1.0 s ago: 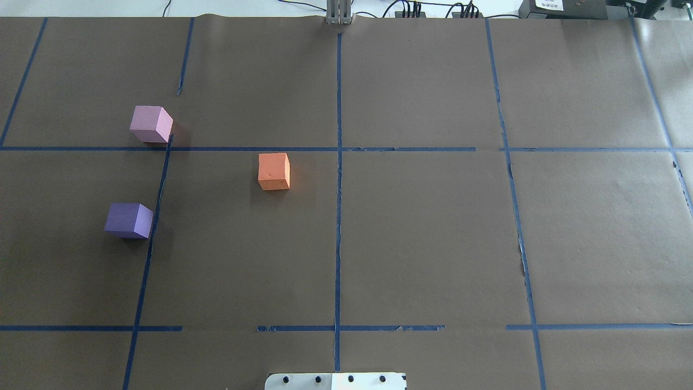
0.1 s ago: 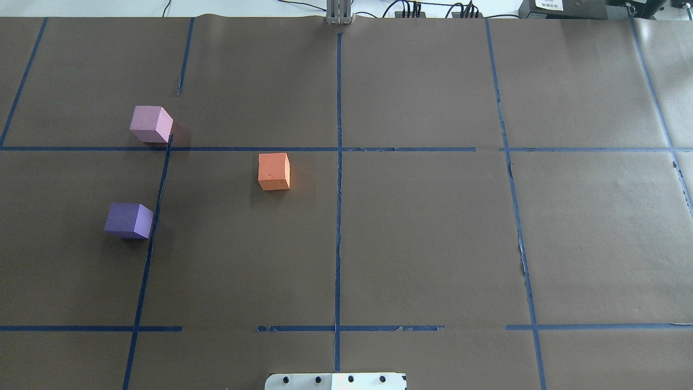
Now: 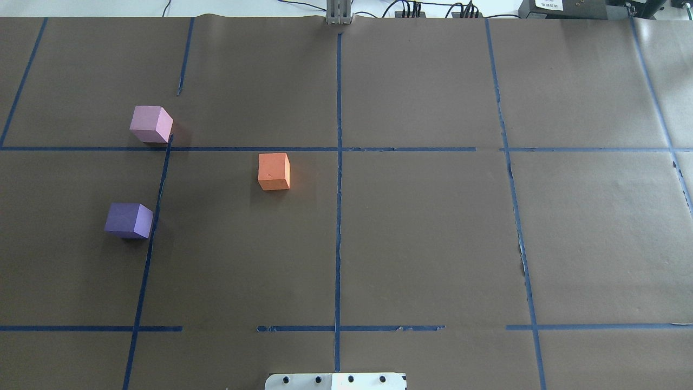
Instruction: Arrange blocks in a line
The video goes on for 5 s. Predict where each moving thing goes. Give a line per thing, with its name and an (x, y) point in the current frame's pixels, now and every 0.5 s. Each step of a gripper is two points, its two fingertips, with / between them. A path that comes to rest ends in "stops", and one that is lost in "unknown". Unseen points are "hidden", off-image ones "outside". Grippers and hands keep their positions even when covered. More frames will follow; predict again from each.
orange block: (274, 171) (274, 171) (274, 171) (274, 171) (274, 171) (274, 170) (242, 166) (177, 163) (143, 165) (135, 169) (135, 169)
robot's left gripper: outside (52, 102)/(92, 111) (192, 137)/(232, 138) (243, 158)/(283, 153) (253, 174)/(292, 169) (259, 176)/(291, 173) (249, 167)/(271, 165) (167, 156)/(190, 158) (132, 167)/(154, 170) (121, 168)/(155, 173) (92, 141)/(131, 147)

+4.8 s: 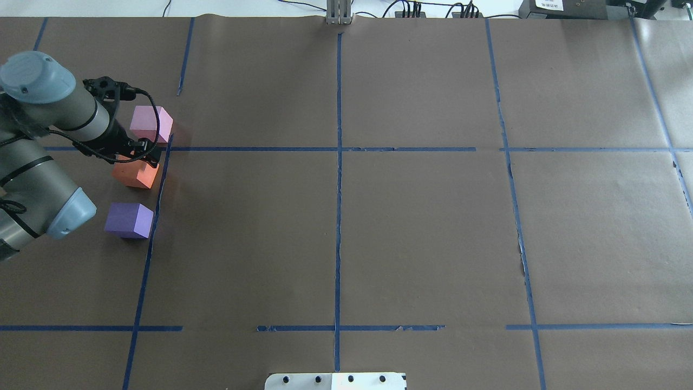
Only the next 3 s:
robot's left gripper: (111, 157)/(150, 161) (12, 113)/(52, 126) outside outside stops

